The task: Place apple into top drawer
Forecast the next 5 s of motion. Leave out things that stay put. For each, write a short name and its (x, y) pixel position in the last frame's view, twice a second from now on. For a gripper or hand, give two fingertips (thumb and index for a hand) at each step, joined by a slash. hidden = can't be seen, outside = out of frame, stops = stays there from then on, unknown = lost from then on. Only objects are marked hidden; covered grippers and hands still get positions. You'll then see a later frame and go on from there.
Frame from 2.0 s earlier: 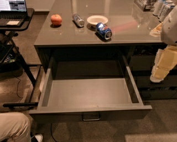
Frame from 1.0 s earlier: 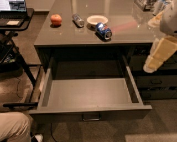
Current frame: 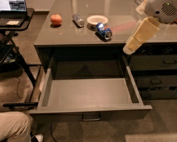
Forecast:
robot gripper: (126, 51)/(138, 10) (98, 47)/(113, 12) (70, 43)/(89, 14) (70, 40)/(90, 12) (71, 39)/(91, 12) (67, 36)/(87, 11) (64, 30)/(83, 8) (60, 30)/(76, 10) (59, 30)/(74, 10) (58, 30)/(72, 11) (57, 29)/(70, 12)

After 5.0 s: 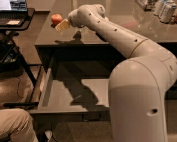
robot gripper: (57, 29)/(70, 12) (53, 27)/(69, 12) (50, 25)/(67, 11) (50, 25)/(69, 12) (49, 24)/(70, 12) (49, 24)/(70, 12) (48, 24)/(69, 12) (47, 24)/(67, 13) (47, 25)/(64, 14) (48, 24)/(60, 15) (51, 22)/(55, 17)

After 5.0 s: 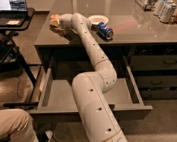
red apple: (55, 20) (55, 20) (54, 19) (52, 19) (49, 19) (45, 19) (42, 18) (39, 16) (37, 14) (35, 12) (33, 11)
robot gripper: (51, 22)/(55, 17) (51, 22)/(55, 17) (50, 21)/(53, 16) (48, 21)/(51, 16) (45, 21)/(48, 16) (42, 21)/(45, 16) (38, 20)/(42, 15) (36, 19)/(40, 13) (34, 17)/(39, 11) (32, 15)/(37, 9) (30, 14)/(35, 8)

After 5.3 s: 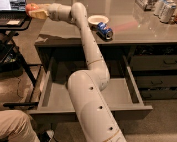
red apple: (33, 11) (31, 7) (30, 3) hidden hidden (65, 3) (62, 10) (53, 18) (48, 37) (48, 55) (52, 66)
robot gripper: (29, 14)/(33, 7) (27, 9)/(31, 3) (25, 5)/(30, 0) outside outside (60, 4)/(64, 1) (56, 11)/(60, 5) (49, 20)/(53, 14) (43, 40)/(47, 34) (44, 57)/(47, 51) (49, 69)/(52, 63)

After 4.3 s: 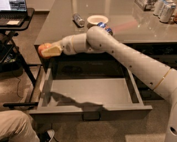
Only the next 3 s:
red apple: (46, 51) (51, 62) (56, 74) (59, 78) (62, 81) (63, 79) (63, 77)
robot gripper: (42, 54)/(45, 47) (47, 65)/(50, 59) (53, 77)/(55, 71) (56, 81)/(58, 75) (59, 83)/(61, 77) (59, 84)/(64, 76) (58, 86)/(68, 73)
human hand: outside outside (6, 125)/(17, 124) (8, 126)/(23, 123) (6, 126)/(24, 121) (6, 125)/(23, 120) outside

